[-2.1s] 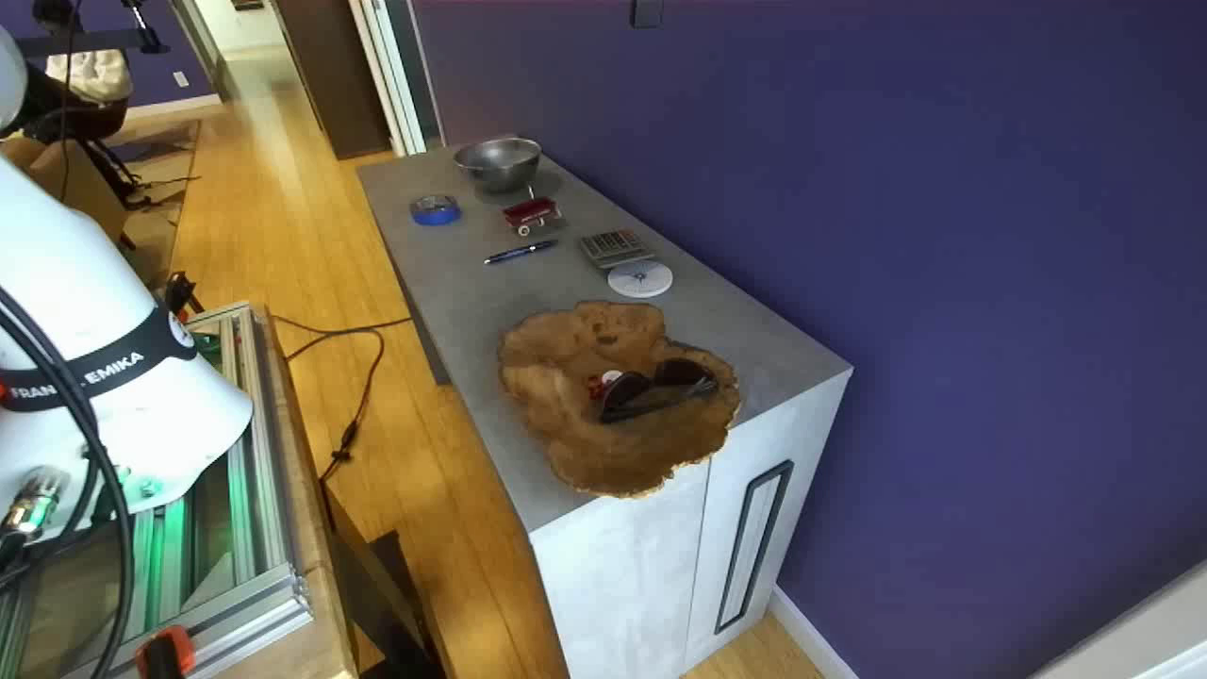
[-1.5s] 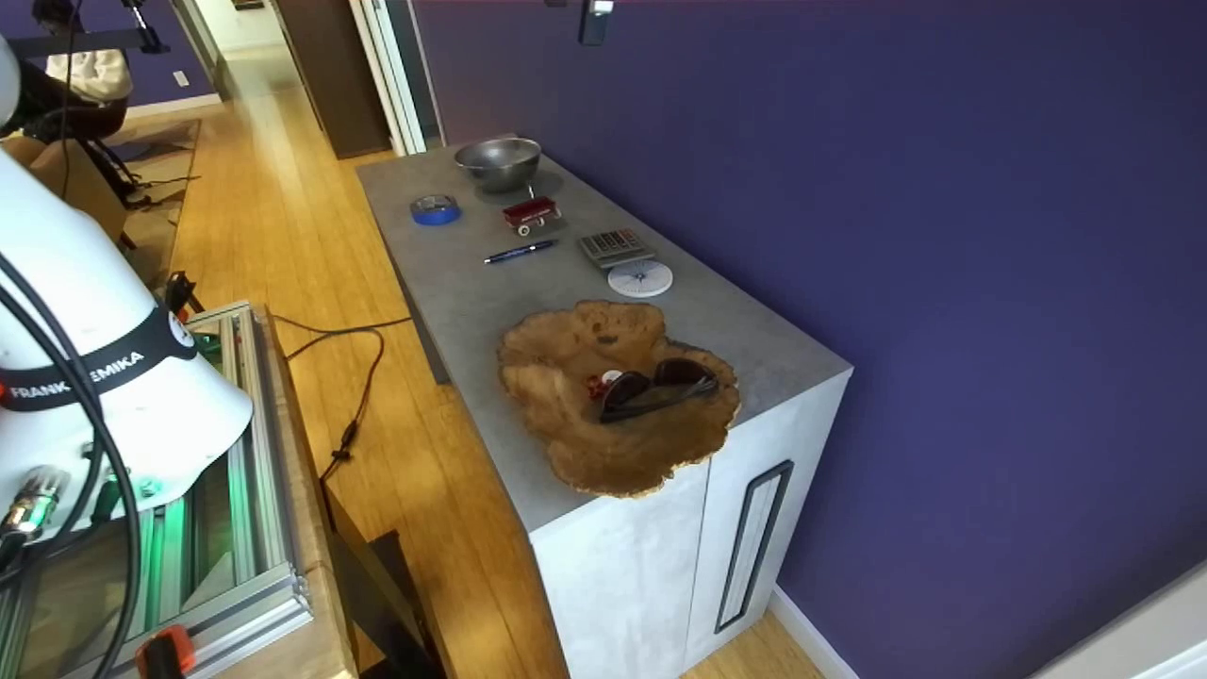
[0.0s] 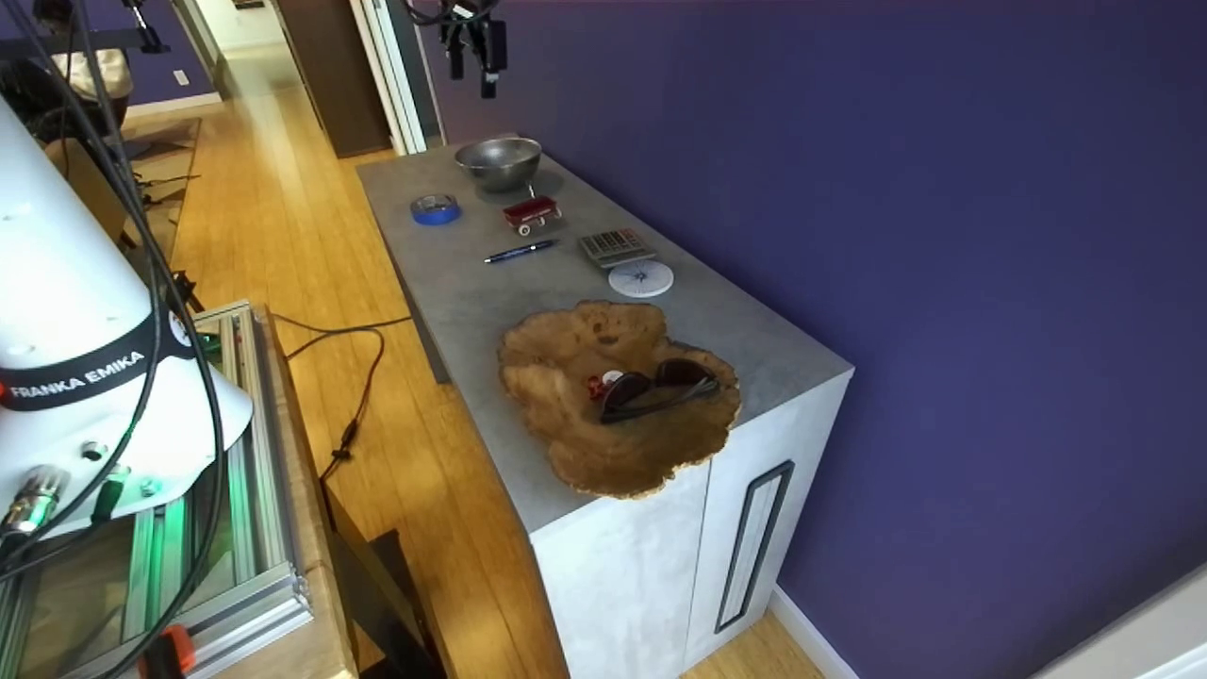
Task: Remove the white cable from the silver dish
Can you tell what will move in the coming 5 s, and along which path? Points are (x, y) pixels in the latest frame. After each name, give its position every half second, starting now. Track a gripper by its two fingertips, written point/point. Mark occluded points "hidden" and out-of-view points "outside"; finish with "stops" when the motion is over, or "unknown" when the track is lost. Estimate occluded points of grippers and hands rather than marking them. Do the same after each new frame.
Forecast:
gripper: (490, 97)/(461, 80) (476, 112)/(447, 98) (468, 119)/(450, 101) (472, 129)/(467, 107) (480, 143)/(475, 120) (497, 168)/(492, 144) (491, 174)/(487, 160) (506, 179)/(503, 168) (508, 181)/(508, 180) (505, 147)/(505, 146) (479, 111)/(479, 110)

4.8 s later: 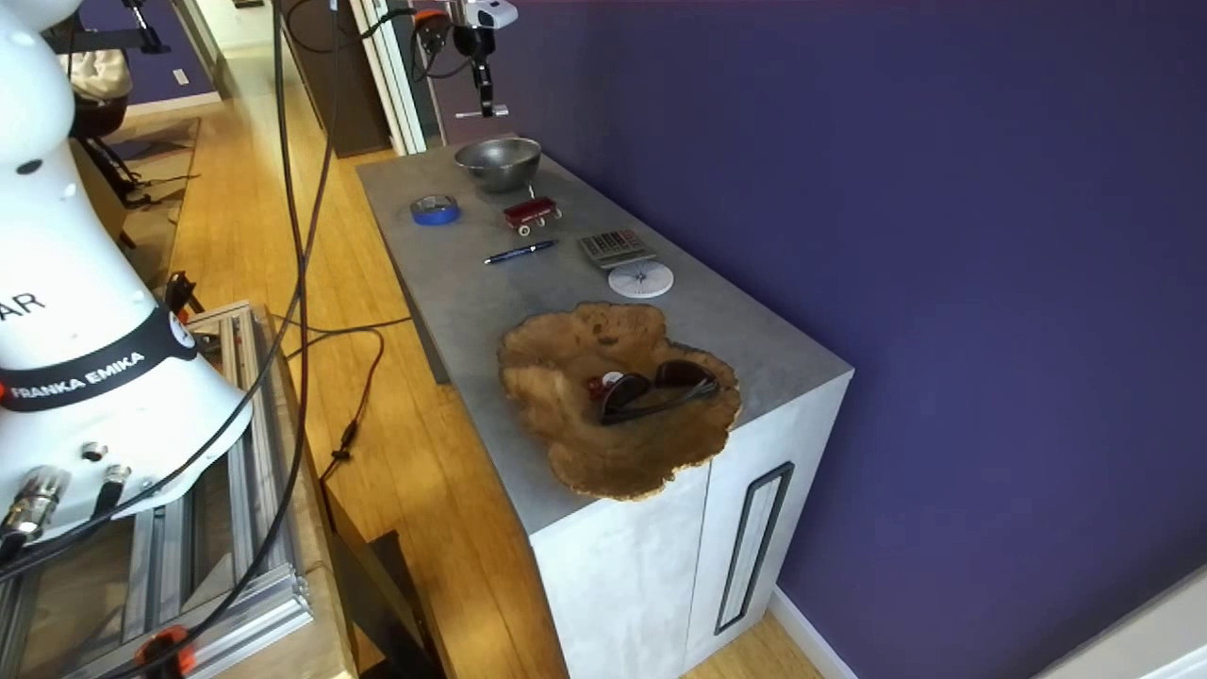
short white cable: (485, 113) (469, 104) (466, 106) (473, 114) (468, 140) (469, 163) (485, 176) (501, 188) (514, 198) (520, 206) (521, 211)
gripper: (489, 116)/(489, 115) (472, 108)/(472, 107) (470, 109)/(470, 108) (478, 118)/(477, 117) (459, 152)/(458, 151) (484, 180)/(483, 180) (498, 197)/(497, 196) (507, 195)/(506, 194) (520, 203)/(519, 203) (526, 202)/(523, 201) (529, 185)/(515, 180)

